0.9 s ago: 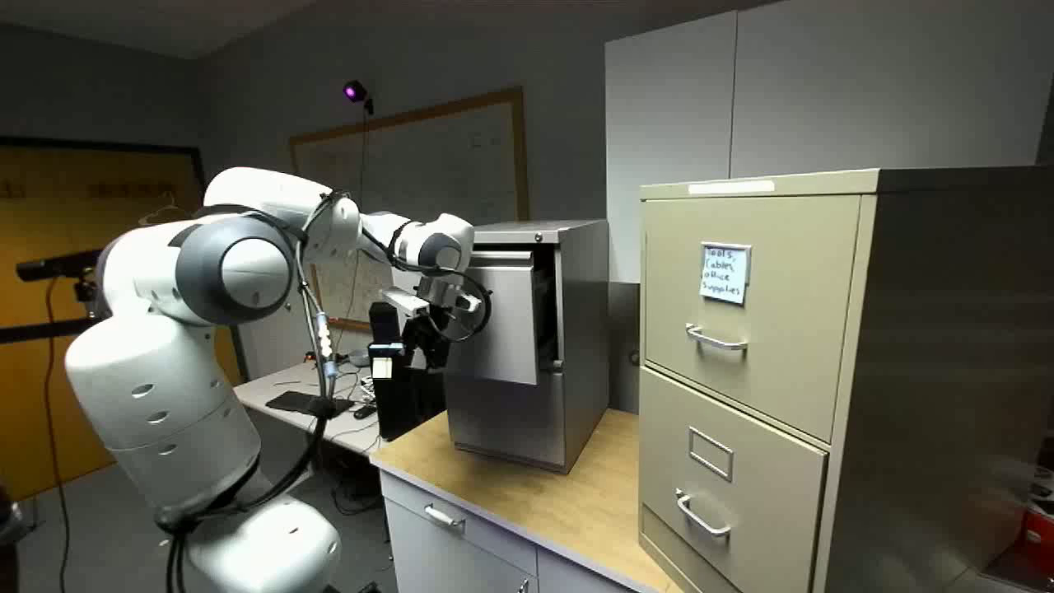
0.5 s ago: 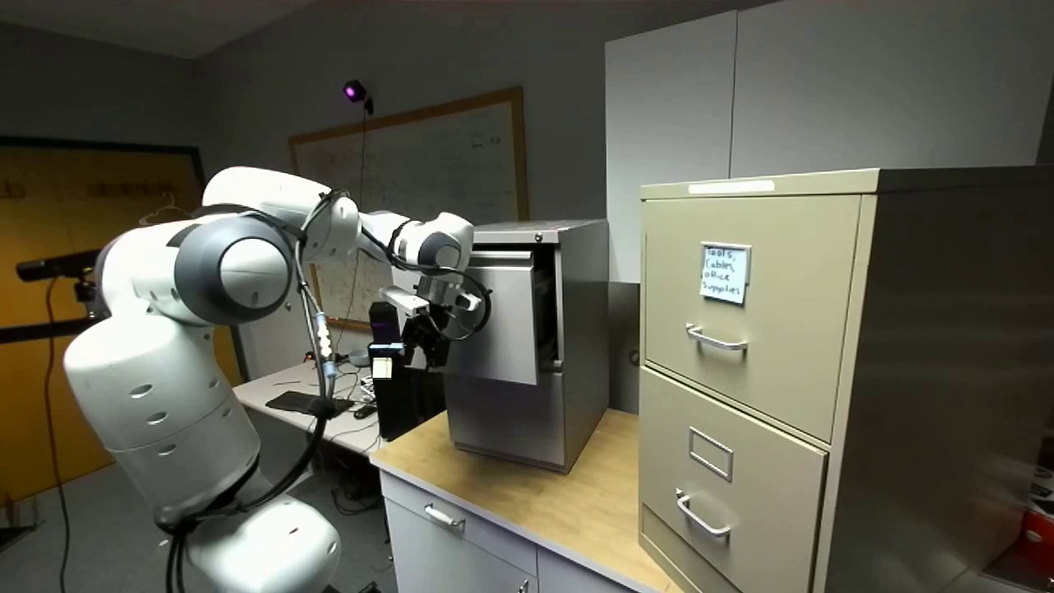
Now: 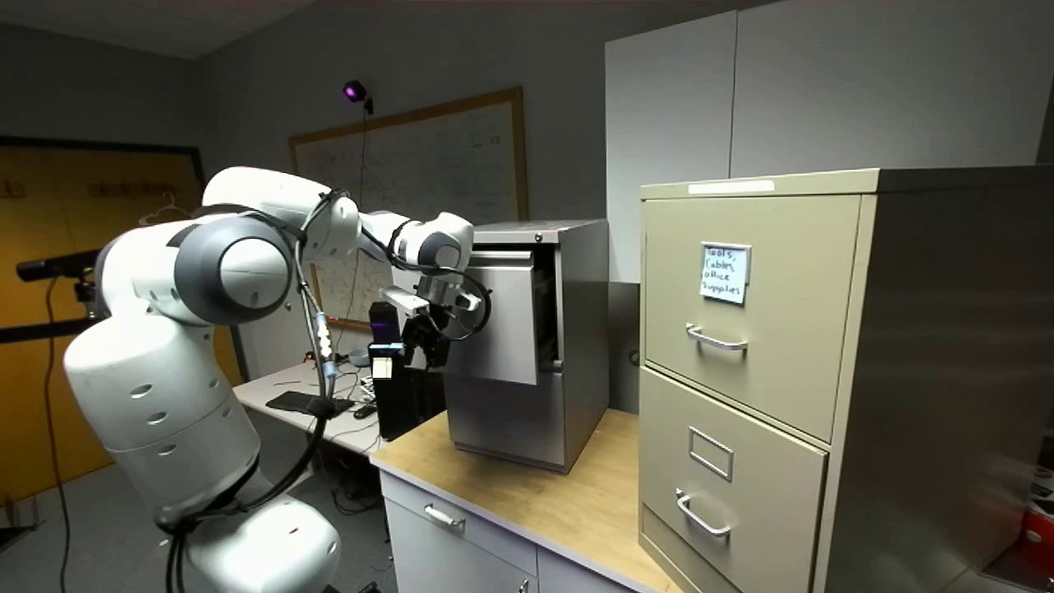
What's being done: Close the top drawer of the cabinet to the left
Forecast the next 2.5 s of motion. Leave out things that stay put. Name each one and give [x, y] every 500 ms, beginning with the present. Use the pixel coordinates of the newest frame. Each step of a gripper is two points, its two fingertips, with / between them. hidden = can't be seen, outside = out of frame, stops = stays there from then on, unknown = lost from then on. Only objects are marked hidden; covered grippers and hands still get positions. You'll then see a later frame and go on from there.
gripper: [427, 380]/[407, 365] [427, 380]/[407, 365] [428, 379]/[410, 364] [440, 348]/[433, 340] [445, 309]/[445, 309] [474, 294]/[473, 292]

